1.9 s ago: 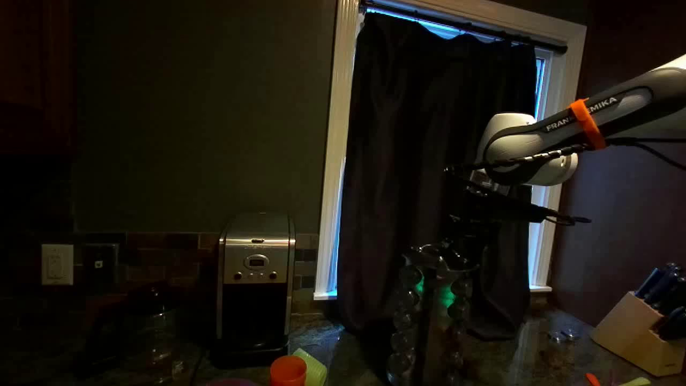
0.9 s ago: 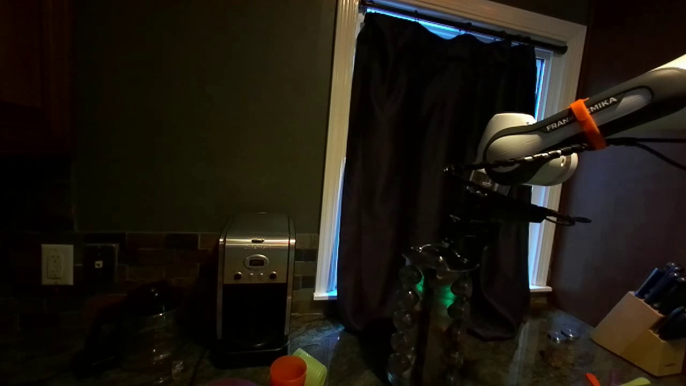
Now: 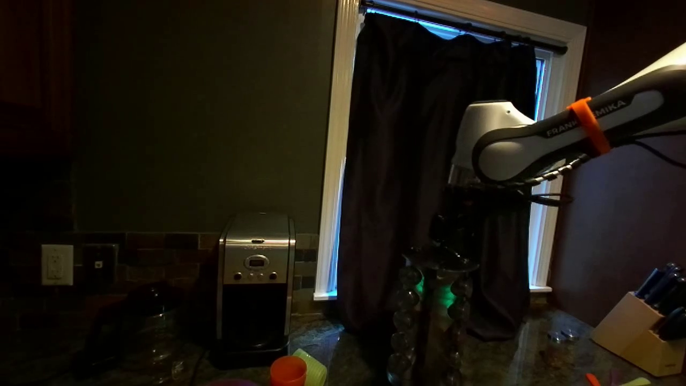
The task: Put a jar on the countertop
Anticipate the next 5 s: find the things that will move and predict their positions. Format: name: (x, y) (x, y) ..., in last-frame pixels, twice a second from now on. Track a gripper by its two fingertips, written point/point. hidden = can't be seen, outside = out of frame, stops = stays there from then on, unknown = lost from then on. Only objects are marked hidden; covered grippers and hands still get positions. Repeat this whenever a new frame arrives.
gripper: (465, 245)/(439, 253) (453, 215)/(435, 236) (453, 222)/(446, 253) (434, 242)/(442, 277) (432, 243)/(441, 278) (414, 252)/(436, 287) (389, 258)/(419, 286) (383, 271)/(415, 292) (384, 286)/(415, 304) stops

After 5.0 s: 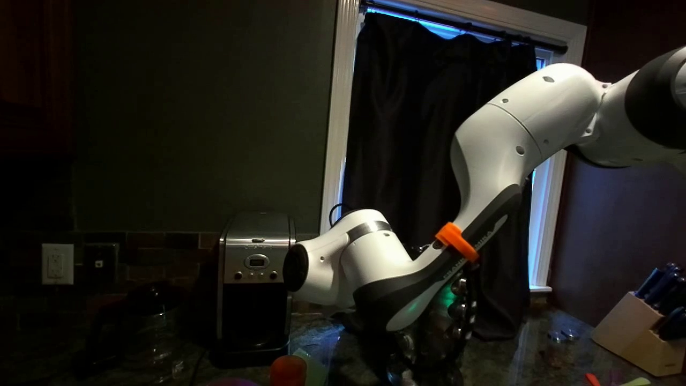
glass spice jar: (408, 342) (408, 342) (408, 342) (408, 342) (405, 341) (400, 340) (394, 342) (389, 344) (383, 350) (368, 356) (340, 355)
gripper: (387, 289)/(418, 303) (391, 290)/(419, 302) (398, 293)/(419, 301) (400, 295)/(416, 301) (396, 296)/(412, 303) (392, 297)/(409, 305) (388, 298)/(405, 306) (378, 297)/(395, 305) (374, 308)/(390, 318) (351, 322)/(364, 334) (326, 331)/(337, 343)

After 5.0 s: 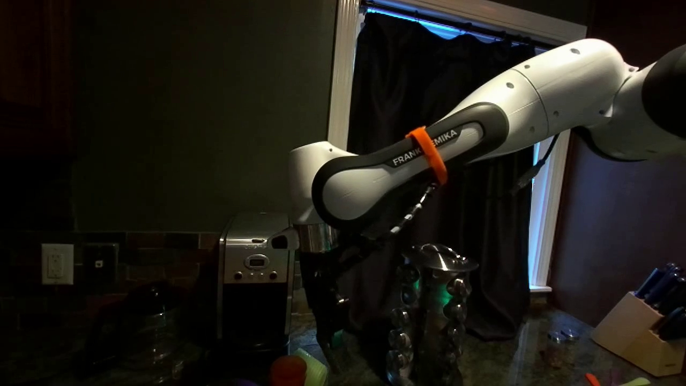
glass spice jar: (340, 355) (332, 362) (323, 373) hidden hidden hidden hidden hidden hidden hidden hidden
gripper: (326, 331)/(337, 343) (319, 350)/(333, 362) (312, 361)/(326, 372) outside outside outside outside outside outside (259, 356)/(285, 384) (297, 311)/(312, 342)

